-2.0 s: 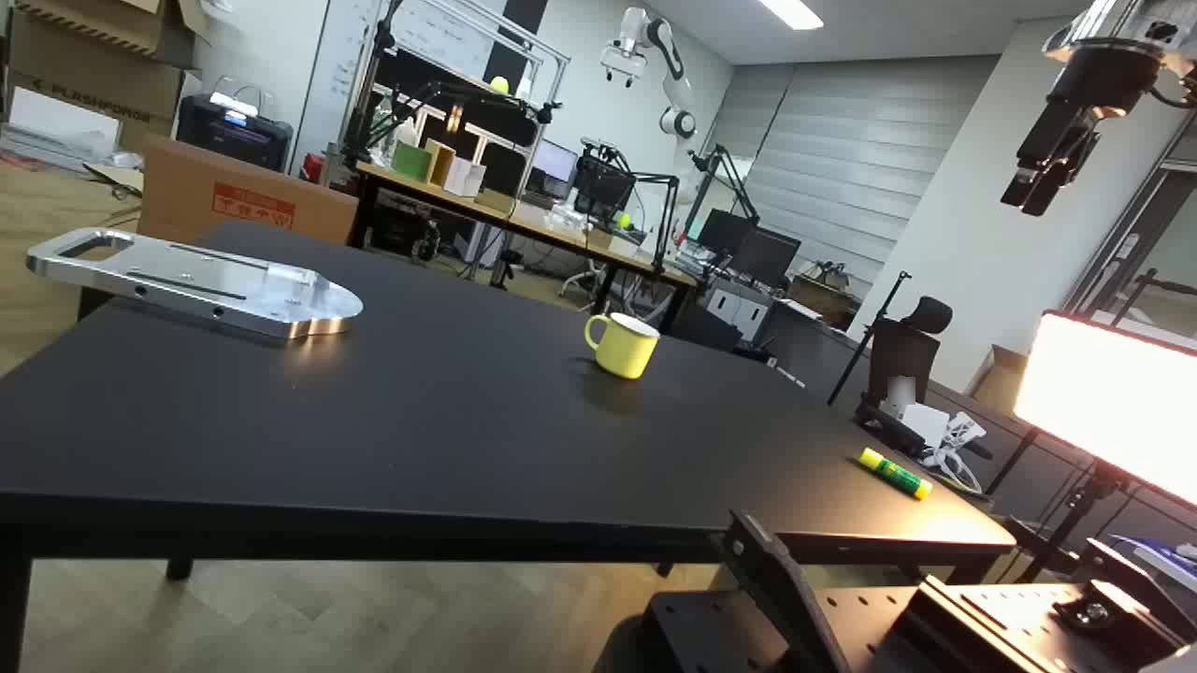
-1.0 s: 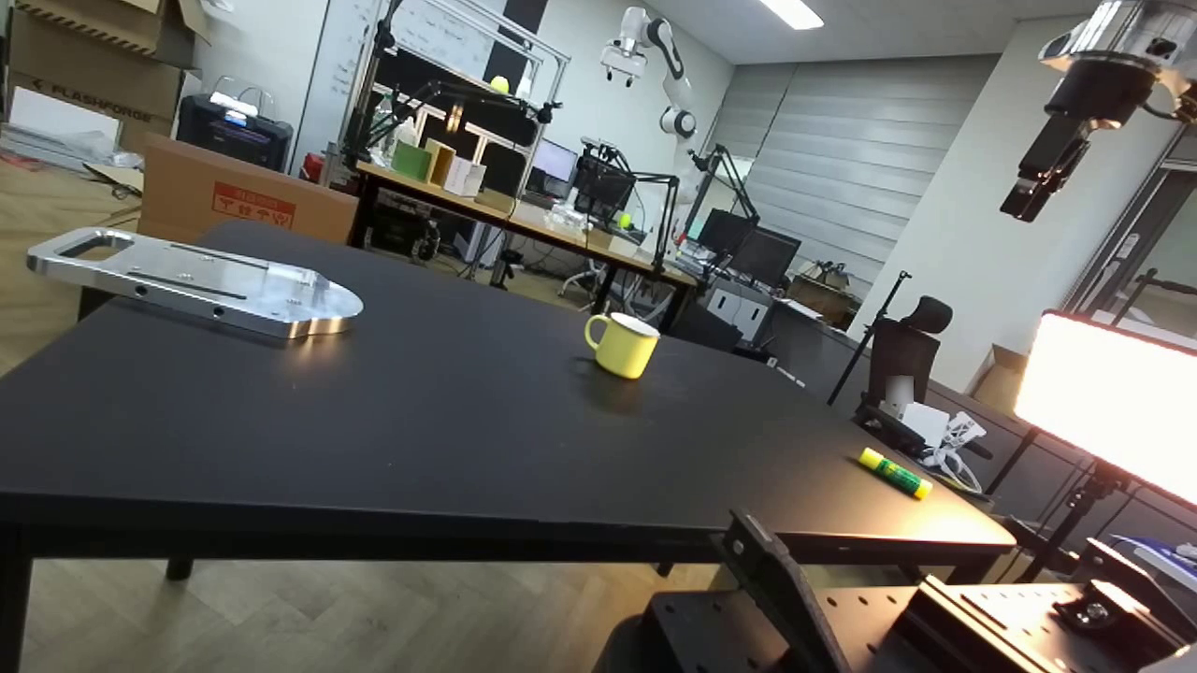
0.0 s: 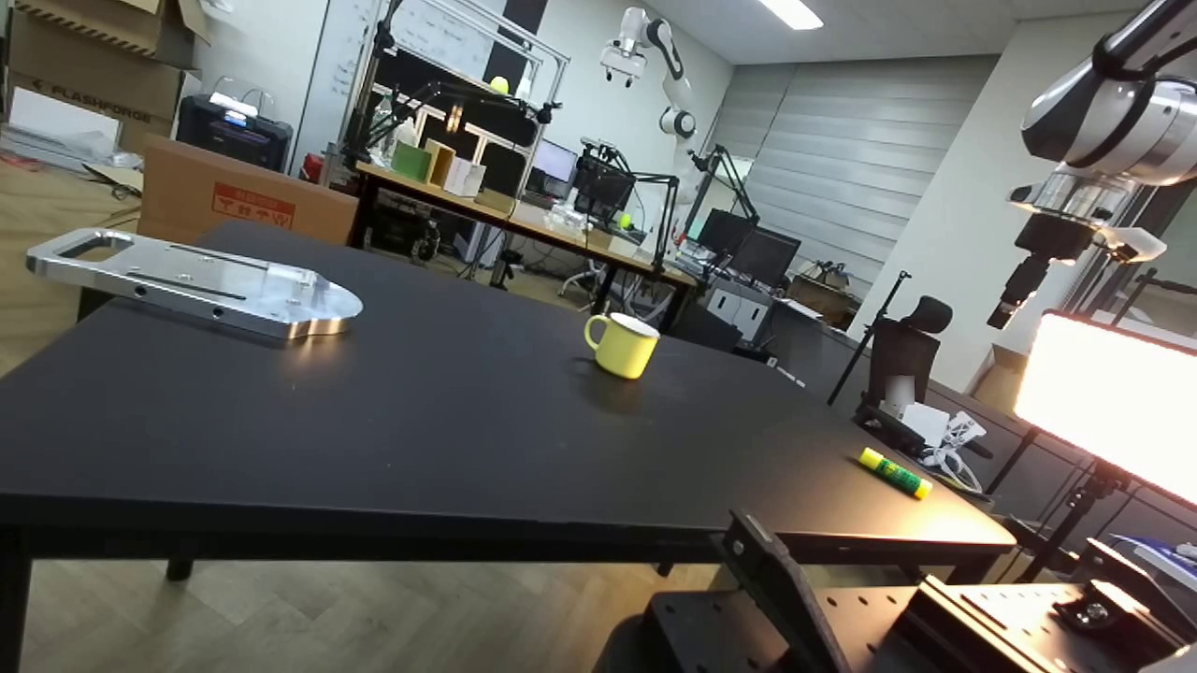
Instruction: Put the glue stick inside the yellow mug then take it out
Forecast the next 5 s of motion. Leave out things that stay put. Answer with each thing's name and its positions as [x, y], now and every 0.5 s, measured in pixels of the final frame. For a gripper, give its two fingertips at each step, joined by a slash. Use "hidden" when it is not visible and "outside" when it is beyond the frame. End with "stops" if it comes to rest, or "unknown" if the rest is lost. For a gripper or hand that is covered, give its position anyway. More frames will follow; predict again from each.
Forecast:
green and yellow glue stick: [896, 473] [896, 473] [896, 473] [896, 473] [896, 473] [896, 473] [902, 477] [920, 430] [882, 364] [818, 316] [750, 276]
gripper: [998, 320]/[995, 325] [1002, 318]/[996, 324] [976, 362]/[965, 368] [915, 411]/[907, 419] [891, 438]/[887, 447] [892, 462]/[889, 470] [894, 478]/[892, 479] [926, 441]/[925, 443] [883, 365]/[884, 367] [808, 311]/[814, 317] [742, 275]/[751, 282]

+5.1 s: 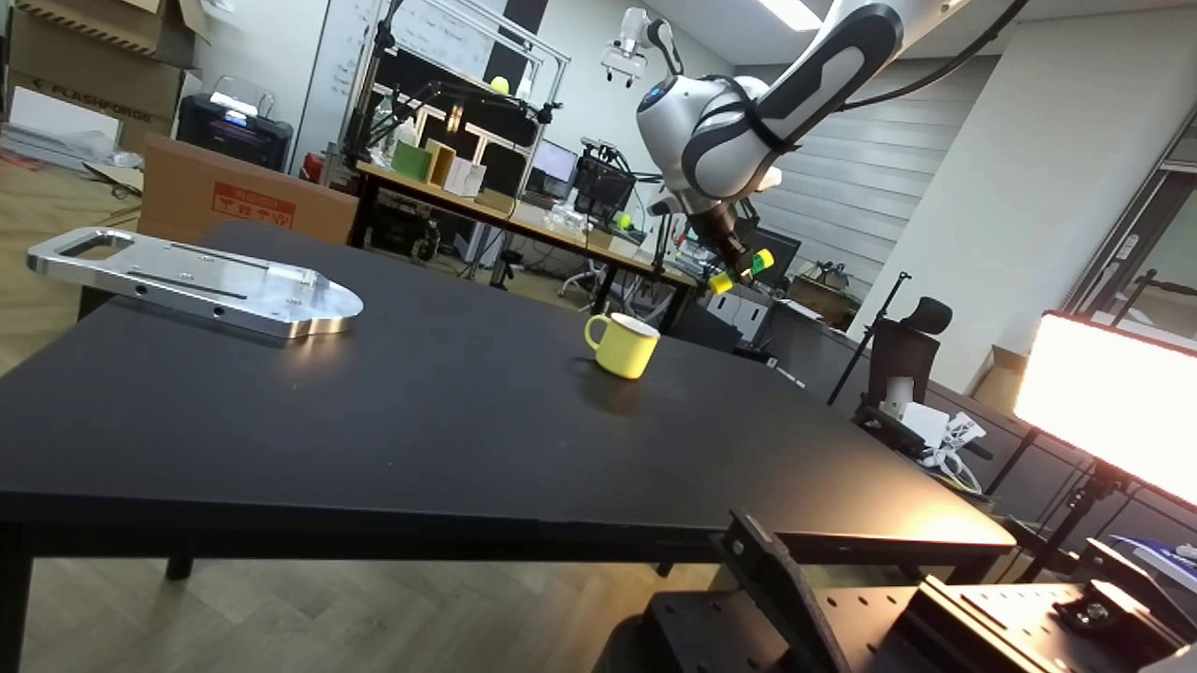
green and yellow glue stick: [741, 271] [732, 271] [718, 271] [669, 271] [656, 284] [649, 315] [641, 327] [640, 334] stops
gripper: [735, 272]/[745, 280] [728, 273]/[738, 280] [711, 271]/[722, 278] [661, 270]/[674, 277] [648, 285]/[662, 290] [646, 307]/[661, 310] [638, 311]/[661, 316] [627, 279]/[666, 291] [664, 278]/[696, 290] [648, 295]/[674, 310] [624, 269]/[646, 288]

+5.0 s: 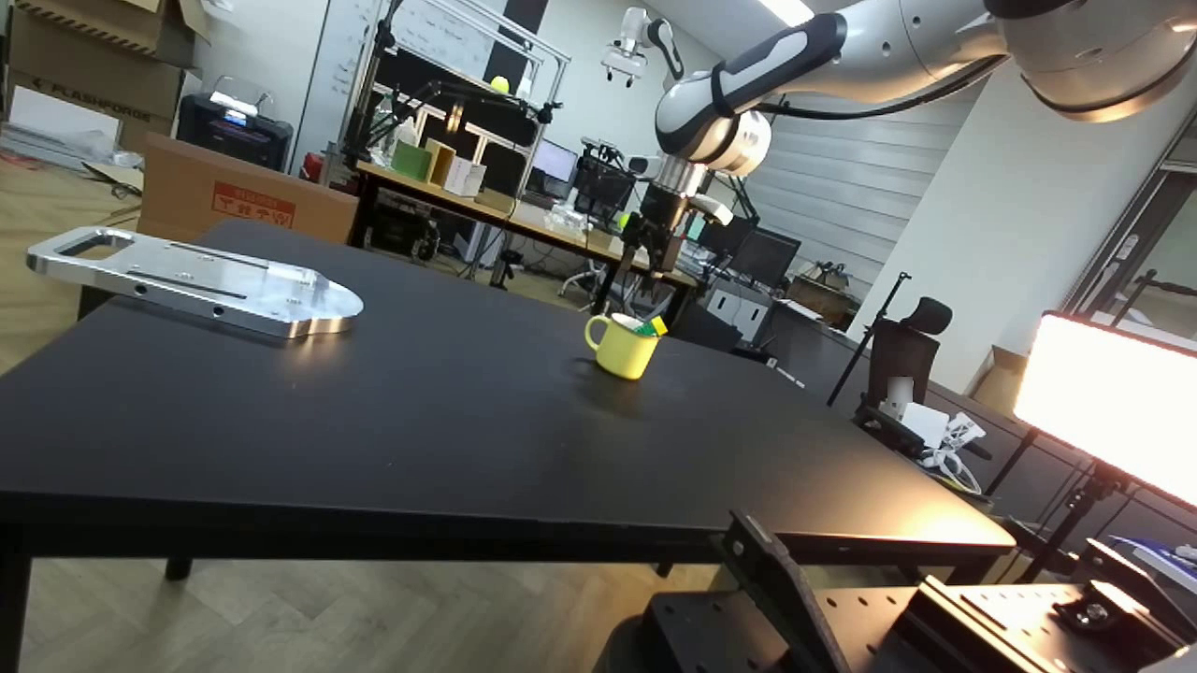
green and yellow glue stick: [638, 340] [638, 340] [638, 340] [638, 340] [638, 340] [638, 340] [638, 340] [638, 340] [636, 331] [634, 322] [639, 305]
gripper: [624, 269]/[646, 288] [652, 288]/[676, 306] [647, 288]/[670, 306] [644, 298]/[665, 316] [643, 311]/[660, 328] [647, 305]/[656, 324] [648, 321]/[657, 331] [657, 319]/[671, 335] [657, 327]/[662, 335] [653, 326]/[658, 333] [653, 285]/[659, 293]

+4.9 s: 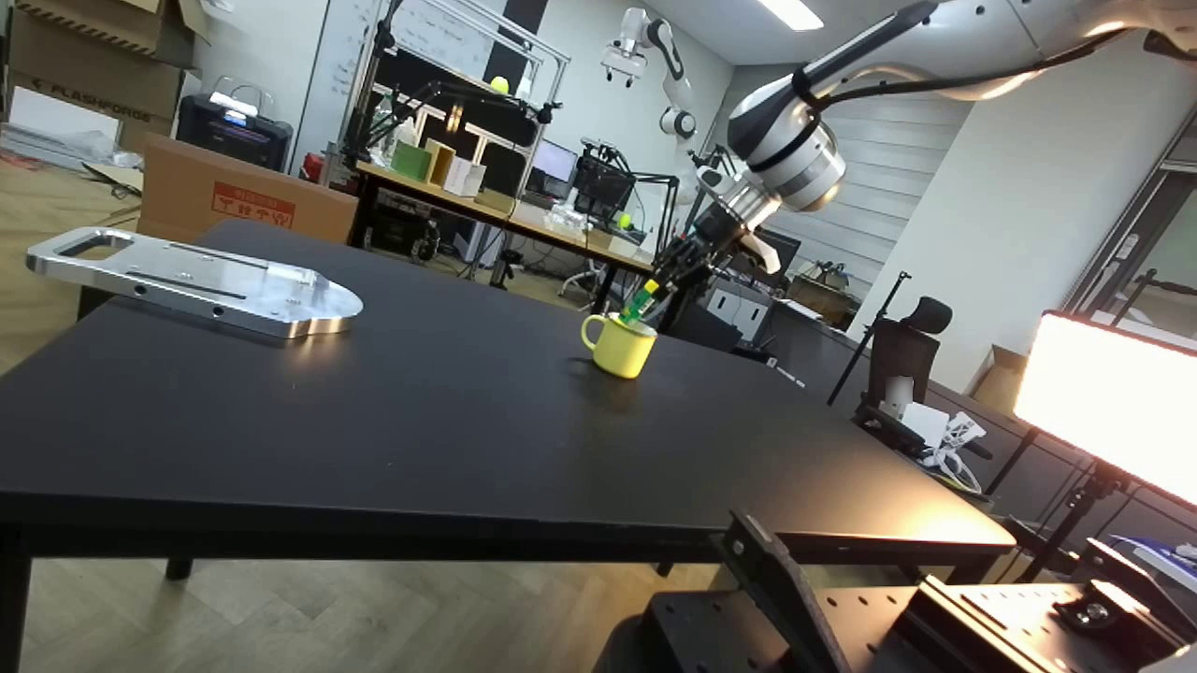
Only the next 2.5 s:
green and yellow glue stick: [636, 308] [669, 290] [726, 304] [753, 340] [747, 362] [737, 370]
gripper: [651, 291]/[657, 299] [678, 261]/[686, 270] [738, 281]/[748, 289] [759, 316]/[769, 323] [751, 340]/[761, 346] [741, 349]/[751, 355]

